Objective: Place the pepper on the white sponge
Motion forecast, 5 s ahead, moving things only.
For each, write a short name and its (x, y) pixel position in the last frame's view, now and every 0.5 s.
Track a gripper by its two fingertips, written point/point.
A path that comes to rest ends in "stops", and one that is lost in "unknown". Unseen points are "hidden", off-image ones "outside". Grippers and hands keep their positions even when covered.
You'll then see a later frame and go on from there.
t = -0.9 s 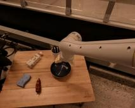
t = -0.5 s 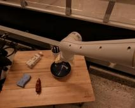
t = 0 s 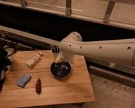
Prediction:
robot's right gripper: (57, 62)/(73, 63) (57, 62)/(73, 63) (57, 62)/(73, 63) (57, 62)/(73, 63) (52, 63)/(68, 62) (47, 64)/(63, 62) (41, 67)/(58, 63) (37, 69)/(53, 64) (35, 71)/(51, 65) (33, 73)/(49, 67) (33, 76)/(49, 69)

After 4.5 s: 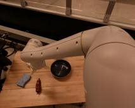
dark red pepper: (38, 86) (38, 86) (38, 86) (38, 86) (38, 85) (38, 85) (38, 85) (38, 85) stops
robot's right gripper: (33, 73)/(49, 67) (33, 76)/(49, 69) (32, 77)/(48, 70) (28, 80)/(44, 74) (23, 86)/(40, 79) (25, 85)/(41, 79) (28, 87)/(44, 82) (31, 90)/(45, 86) (35, 89)/(41, 87) (38, 87)/(39, 87) (37, 85)/(38, 85)

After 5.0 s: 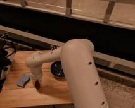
dark red pepper: (37, 84) (35, 83) (33, 83) (31, 82) (29, 81) (27, 81) (25, 80) (23, 79) (21, 79) (19, 78) (20, 77)
robot's right gripper: (37, 85)/(38, 85) (35, 83)/(36, 83) (32, 83)/(33, 83) (28, 79)/(29, 79) (18, 73)/(19, 72) (20, 75)/(21, 74) (18, 75)/(20, 75) (14, 76)/(15, 76) (16, 79)/(17, 79) (13, 80)/(17, 78) (15, 79)/(18, 78)

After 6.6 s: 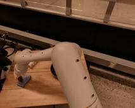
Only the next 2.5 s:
robot's right gripper: (17, 78)/(18, 78) (16, 80)/(20, 78) (15, 80)/(21, 78) (14, 81)/(21, 78) (10, 82)/(24, 76) (10, 83)/(24, 76)

